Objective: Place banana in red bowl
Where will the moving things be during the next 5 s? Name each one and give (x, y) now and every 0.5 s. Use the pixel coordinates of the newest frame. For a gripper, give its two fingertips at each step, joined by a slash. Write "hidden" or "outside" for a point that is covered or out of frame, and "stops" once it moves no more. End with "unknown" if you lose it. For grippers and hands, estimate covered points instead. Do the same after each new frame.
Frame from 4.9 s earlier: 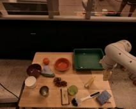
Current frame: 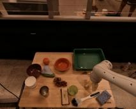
yellow banana: (90, 82) (90, 82) (90, 82) (88, 81) (86, 79) (84, 77) (83, 76) (81, 74) (79, 72) (77, 70) (75, 68)
robot's right gripper: (94, 90)/(89, 76) (94, 90)/(88, 76) (93, 87)/(90, 80) (92, 84)/(92, 83) (92, 84)/(92, 83) (91, 80)/(91, 79) (88, 75)/(87, 73) (85, 74)/(85, 73) (83, 73)/(82, 72) (80, 71)/(80, 70) (77, 69)/(77, 68)

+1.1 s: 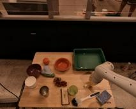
yellow banana: (90, 82) (88, 81) (86, 79) (84, 77) (82, 75) (80, 73) (79, 72) (77, 70) (75, 68) (73, 68) (72, 68)
robot's right gripper: (93, 86)/(91, 80) (92, 84)/(92, 83) (92, 84)/(92, 83) (91, 78)/(90, 77) (88, 76)/(87, 73) (84, 73)/(84, 72) (82, 72)/(82, 71) (79, 70)/(79, 69) (77, 69)/(76, 68) (74, 68)/(73, 67) (71, 67)/(70, 66)

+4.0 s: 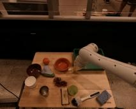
yellow banana: (75, 68) (73, 68) (72, 68) (70, 68) (69, 68) (67, 68) (66, 68) (64, 68) (63, 68) (61, 67) (60, 66)
robot's right gripper: (77, 69)/(76, 68) (74, 68)/(73, 67) (71, 67)/(70, 66) (69, 67)/(68, 67) (67, 68)/(67, 67) (66, 68)/(66, 68) (65, 70)/(65, 69) (65, 70)/(64, 70) (64, 71)/(64, 70) (63, 70)/(63, 70) (62, 67)/(61, 66)

